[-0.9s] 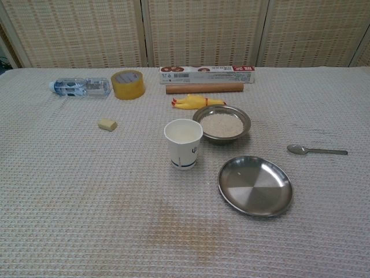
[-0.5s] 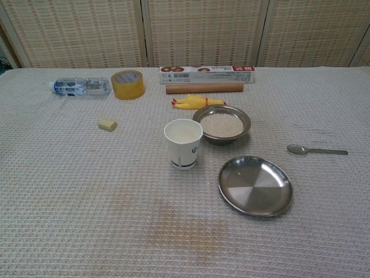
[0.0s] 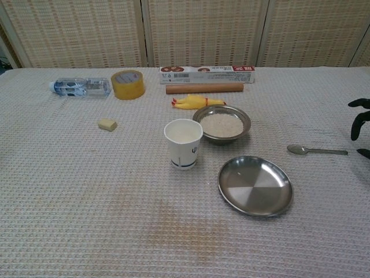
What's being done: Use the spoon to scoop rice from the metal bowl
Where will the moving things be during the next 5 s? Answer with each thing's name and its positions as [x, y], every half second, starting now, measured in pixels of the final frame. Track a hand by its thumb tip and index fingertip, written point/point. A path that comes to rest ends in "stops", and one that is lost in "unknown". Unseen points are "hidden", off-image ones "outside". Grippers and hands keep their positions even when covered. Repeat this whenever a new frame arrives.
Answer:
small metal spoon: [316, 151] [316, 151] [316, 151] [317, 152] [318, 155] [320, 149] [317, 130] [288, 100] [256, 100] [243, 110] [233, 117]
right robot hand: [357, 151]/[354, 139] [323, 152]/[320, 144] [322, 153]/[320, 146] [321, 154]/[321, 150] [322, 157]/[322, 153] [325, 152]/[324, 147] [321, 131]/[321, 126] [295, 100]/[294, 95] [267, 95]/[265, 91] [252, 103]/[249, 99] [242, 113]/[239, 109]

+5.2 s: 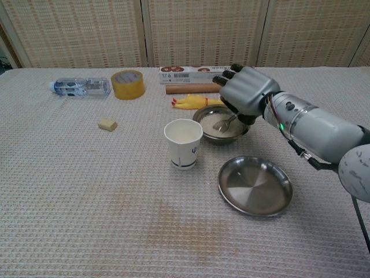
small metal spoon: [230, 120] [231, 120] [238, 121] [238, 114] [218, 103] [198, 111] [191, 114] [188, 112] [191, 107] [222, 106] [264, 153]
right robot hand: [239, 117]/[236, 113] [239, 119]/[237, 114] [248, 122]/[247, 117] [247, 115]/[246, 111] [228, 104]/[227, 98] [208, 108]/[206, 103] [201, 107]/[196, 102] [194, 105]/[189, 101] [198, 100]/[192, 95] [235, 98]/[231, 92] [272, 153]/[268, 147]

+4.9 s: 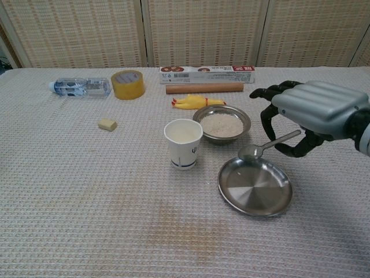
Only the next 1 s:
small metal spoon: [268, 145] [249, 184] [249, 184]
right robot hand: [276, 146]/[273, 140] [256, 183]/[248, 176] [284, 153]/[257, 119]

